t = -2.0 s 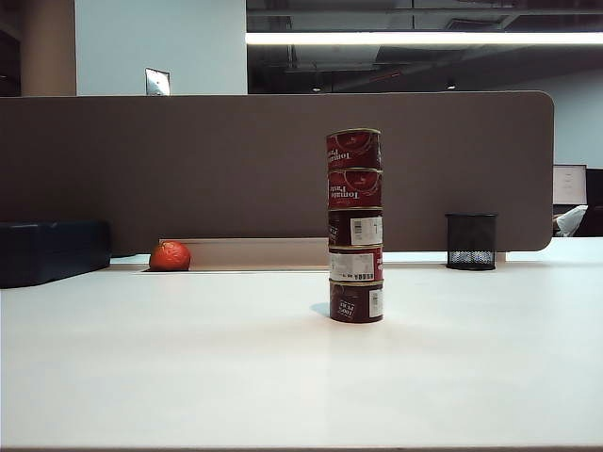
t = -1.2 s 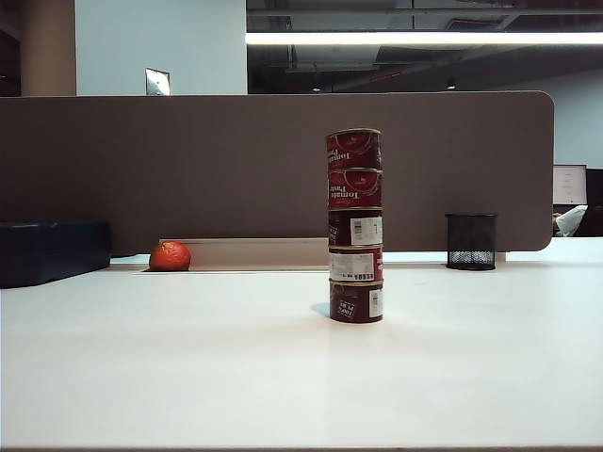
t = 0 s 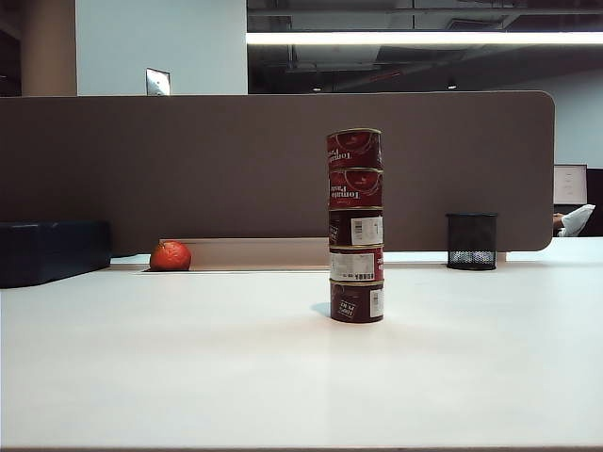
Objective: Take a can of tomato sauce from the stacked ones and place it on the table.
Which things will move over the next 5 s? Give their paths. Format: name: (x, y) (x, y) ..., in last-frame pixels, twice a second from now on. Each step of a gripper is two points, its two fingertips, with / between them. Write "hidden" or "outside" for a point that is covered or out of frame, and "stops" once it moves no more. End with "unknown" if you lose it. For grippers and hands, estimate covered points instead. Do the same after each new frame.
robot's right gripper: outside outside outside outside/(499, 24) (369, 24)/(434, 86) (336, 78)/(398, 130) (318, 101)/(378, 148) (305, 119)/(366, 162) (310, 139)/(372, 177) (315, 144)/(367, 175) (320, 144)/(361, 169)

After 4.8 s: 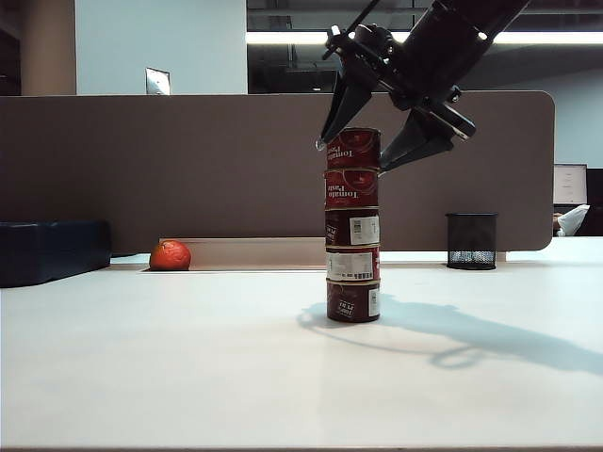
red tomato paste can: (353, 149) (352, 147) (352, 147) (351, 125) (356, 105) (403, 111) (424, 112) (463, 102) (493, 109) (537, 121) (559, 147)
robot's right gripper: (319, 145)/(364, 172) (320, 142)/(359, 166) (320, 142)/(359, 165) (316, 112)/(354, 137) (326, 95)/(364, 116) (370, 106)/(412, 115) (390, 118)/(433, 126) (429, 102)/(473, 108) (456, 108)/(503, 115) (491, 117)/(541, 125) (518, 134)/(570, 143)

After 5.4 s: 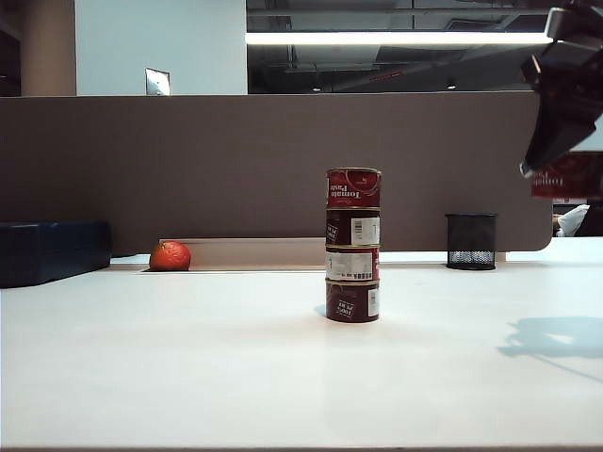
red tomato paste can: (568, 175) (581, 225) (598, 267) (601, 302) (600, 322) (594, 321) stops
robot's right gripper: (526, 168)/(579, 178) (534, 210)/(587, 221) (557, 244)/outside (565, 292)/outside (563, 311)/outside (531, 310)/outside (515, 224)/(601, 244) outside outside outside outside

